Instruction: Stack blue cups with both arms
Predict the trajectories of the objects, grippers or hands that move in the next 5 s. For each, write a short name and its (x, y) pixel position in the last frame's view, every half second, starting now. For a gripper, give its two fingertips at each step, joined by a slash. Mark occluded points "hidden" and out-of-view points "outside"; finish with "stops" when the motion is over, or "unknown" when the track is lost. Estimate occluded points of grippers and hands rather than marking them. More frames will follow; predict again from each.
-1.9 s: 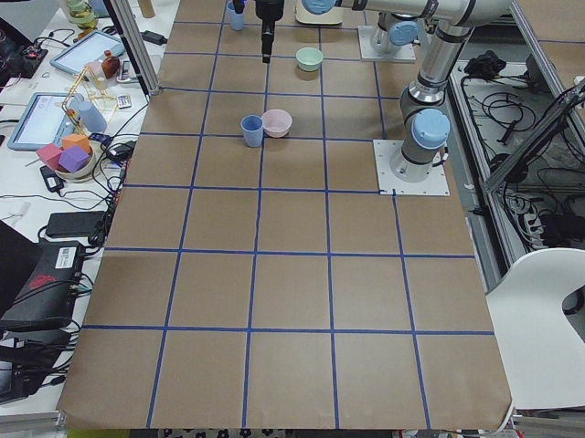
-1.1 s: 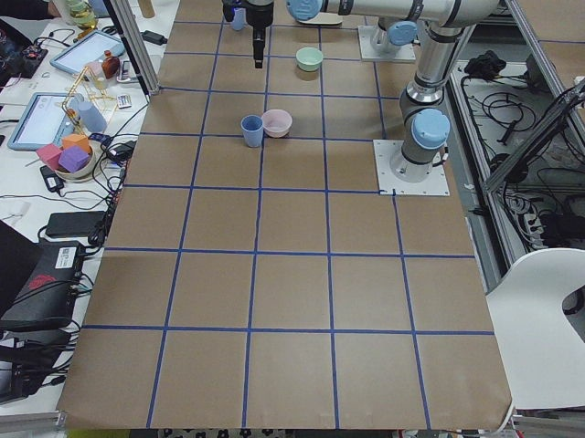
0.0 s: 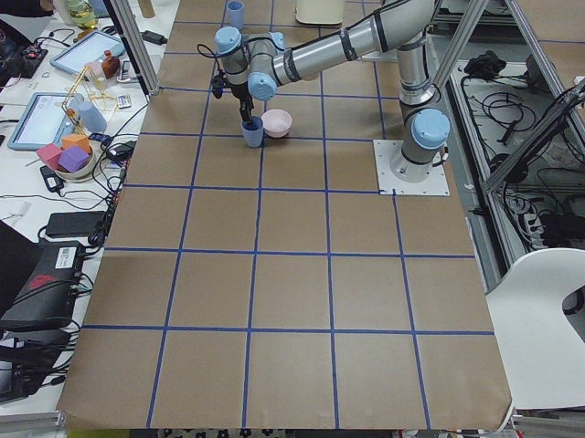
blue cup: (252, 130) (250, 127) (235, 109) (246, 90) (249, 83) stops
right gripper: (249, 127)/(249, 121) (247, 123)/(247, 120) (234, 102)/(234, 99) (245, 84)/(245, 81) (248, 76)/(248, 73) (247, 69)/(247, 66) (247, 63)/(247, 59) (256, 58)/(256, 54) (265, 53)/(265, 49) (269, 53)/(269, 49) (271, 55)/(271, 52)

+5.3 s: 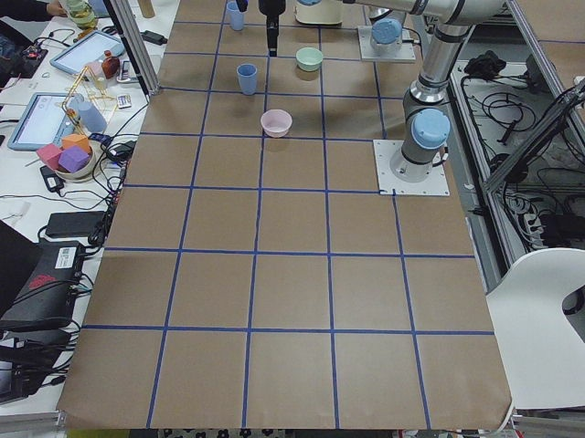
blue cup: (236, 16) (236, 16) (236, 16) (232, 16) (226, 17) (221, 18) (230, 31) (238, 44) (245, 54) (245, 57) (245, 62)
left gripper: outside outside (234, 8)/(234, 5) (230, 9)/(230, 6) (226, 10)/(226, 7) (221, 11)/(221, 8) (230, 24)/(230, 21) (238, 37)/(238, 33) (245, 47)/(245, 43) (244, 49)/(244, 46) (238, 43)/(238, 40)

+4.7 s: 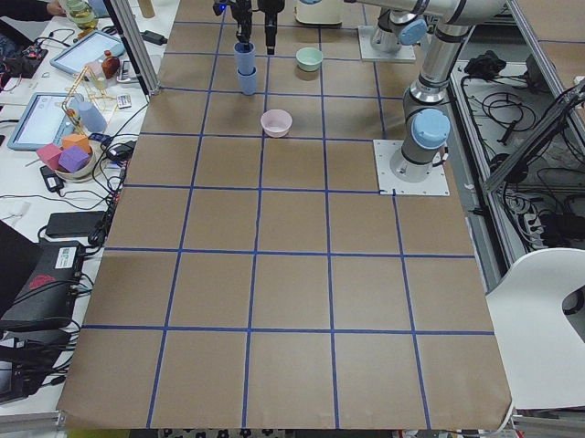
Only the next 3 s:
left gripper: (244, 50)/(244, 47) (234, 38)/(234, 34) outside outside outside outside outside

